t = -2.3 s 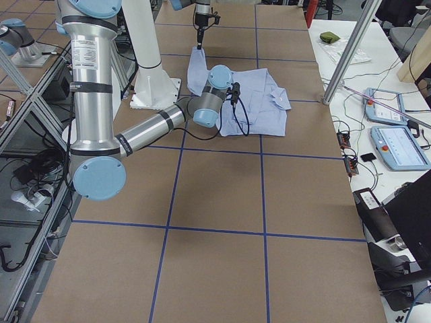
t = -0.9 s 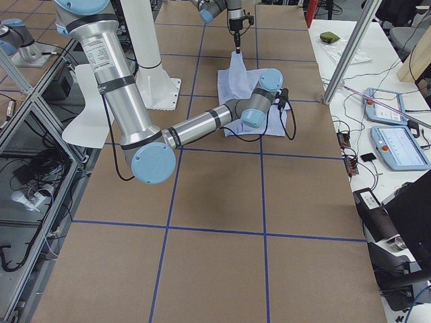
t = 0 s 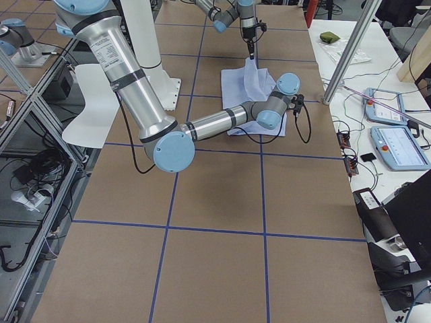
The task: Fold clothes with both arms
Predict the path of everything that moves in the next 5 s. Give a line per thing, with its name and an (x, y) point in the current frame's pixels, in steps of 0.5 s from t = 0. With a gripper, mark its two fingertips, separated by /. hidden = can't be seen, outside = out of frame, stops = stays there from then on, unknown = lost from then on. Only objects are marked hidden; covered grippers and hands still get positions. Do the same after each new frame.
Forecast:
light blue shirt: (255, 101) (255, 101) (255, 102) (255, 102) (255, 102) (255, 102) (255, 102) (255, 102) (254, 103) (247, 107) (240, 111)
robot's left gripper: (252, 60)/(252, 60) (253, 61)/(253, 61) (254, 62)/(254, 62) (254, 61)/(255, 62) (255, 55)/(258, 59) (256, 54)/(258, 57) (256, 53)/(258, 56) (256, 53)/(258, 57) (256, 53)/(258, 56) (256, 53)/(259, 56) (258, 50)/(260, 53)
robot's right gripper: (270, 111)/(270, 111) (272, 115)/(272, 115) (273, 114)/(273, 114) (274, 113)/(273, 116) (272, 107)/(269, 123) (251, 111)/(248, 126) (240, 121)/(237, 136) (238, 123)/(235, 137) (237, 127)/(235, 135) (235, 133)/(234, 133) (217, 130)/(217, 130)

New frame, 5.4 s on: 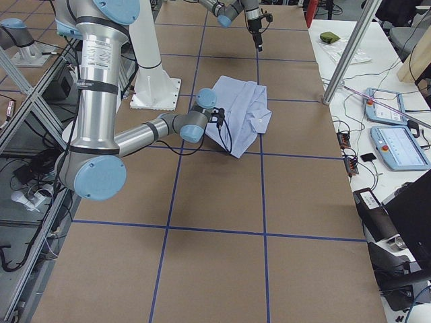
light blue shirt: (235, 114) (222, 117) (210, 120) (210, 120) (210, 120) (210, 120) (210, 120) (210, 120) (210, 120) (215, 118) (226, 113)
robot's left gripper: (258, 50)/(260, 53) (257, 49)/(260, 52) (256, 49)/(258, 52) (238, 60)/(241, 62) (220, 74)/(224, 77) (217, 78)/(221, 82) (217, 80)/(221, 84) (218, 82)/(220, 85) (219, 83)/(219, 84) (227, 80)/(227, 80) (256, 75)/(256, 76)
robot's right gripper: (196, 126)/(196, 126) (171, 117)/(171, 118) (172, 103)/(172, 115) (200, 88)/(199, 106) (212, 82)/(211, 101) (213, 83)/(212, 101) (213, 83)/(212, 102) (213, 84)/(213, 102) (214, 84)/(213, 103) (215, 84)/(214, 103) (218, 84)/(217, 103)

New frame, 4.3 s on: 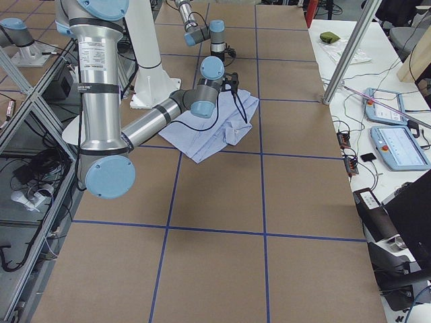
light blue shirt: (210, 120) (221, 115) (232, 110) (242, 106) (245, 106) stops
robot's left gripper: (220, 83)/(220, 83) (242, 76)/(242, 76) (267, 77)/(267, 77) (279, 83)/(279, 83) (286, 82)/(286, 82) (287, 80)/(289, 81) (280, 71)/(284, 73) (269, 60)/(272, 61) (255, 49)/(258, 50) (247, 41)/(249, 43) (245, 43)/(246, 45)
robot's right gripper: (214, 84)/(213, 103) (216, 84)/(216, 103) (219, 85)/(218, 104) (220, 86)/(219, 105) (221, 86)/(220, 105) (224, 88)/(223, 107) (235, 87)/(233, 105) (239, 83)/(238, 98) (243, 88)/(243, 101) (248, 95)/(250, 106) (245, 96)/(248, 105)

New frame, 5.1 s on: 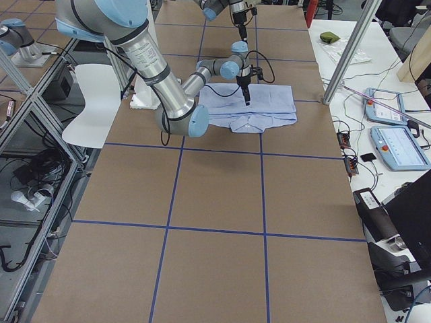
robot's left gripper: (244, 44)/(246, 46) (242, 48)/(243, 50) (241, 49)/(242, 51) (240, 49)/(242, 52) (239, 51)/(241, 53) (238, 53)/(239, 55) (237, 54)/(239, 56) (237, 56)/(238, 58) (237, 56)/(238, 58) (234, 59)/(235, 60) (217, 68)/(220, 70)
robot's right gripper: (245, 96)/(248, 105) (244, 98)/(247, 106) (243, 100)/(246, 108) (241, 102)/(245, 109) (242, 103)/(246, 110) (243, 107)/(247, 114) (244, 112)/(249, 120) (245, 123)/(251, 131) (247, 129)/(253, 136) (247, 115)/(253, 124) (235, 105)/(241, 116)

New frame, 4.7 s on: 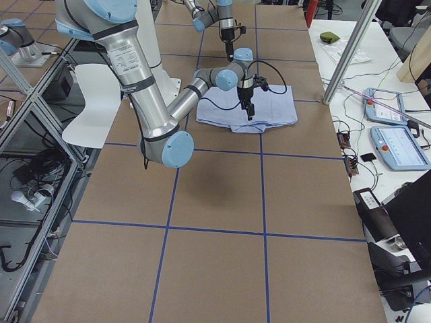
robot's left gripper: (229, 62)/(231, 64) (210, 73)/(213, 75) (201, 81)/(204, 85) (203, 84)/(205, 88) (204, 86)/(205, 88) stops
robot's right gripper: (243, 110)/(249, 120) (231, 102)/(237, 114) (228, 99)/(232, 112) (228, 99)/(232, 112) (228, 99)/(232, 112) (228, 99)/(232, 112) (223, 96)/(224, 109) (214, 94)/(209, 106) (208, 104)/(201, 114) (204, 109)/(197, 119) (202, 111)/(195, 121)

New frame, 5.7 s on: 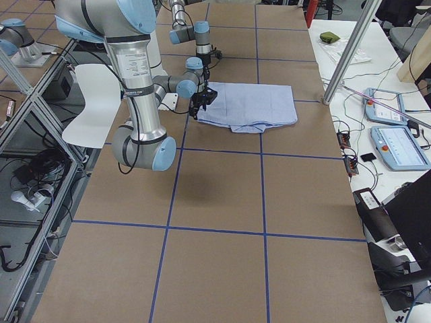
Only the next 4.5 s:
light blue shirt: (247, 107) (247, 107) (247, 107) (247, 107) (247, 107) (248, 107) (248, 106) (247, 104) (243, 102) (233, 98)
robot's left gripper: (206, 86)/(206, 86) (206, 86)/(206, 86) (206, 86)/(206, 86) (207, 86)/(207, 86) (207, 86)/(207, 86) (207, 86)/(207, 86) (207, 85)/(207, 85) (205, 78)/(205, 78) (202, 70)/(202, 70) (196, 61)/(196, 61)
robot's right gripper: (204, 110)/(196, 120) (204, 112)/(196, 122) (204, 113)/(196, 122) (203, 115)/(198, 120) (203, 115)/(200, 118) (202, 116)/(202, 116) (203, 114)/(203, 114) (203, 106)/(203, 106) (200, 94)/(200, 94) (193, 87)/(193, 87)

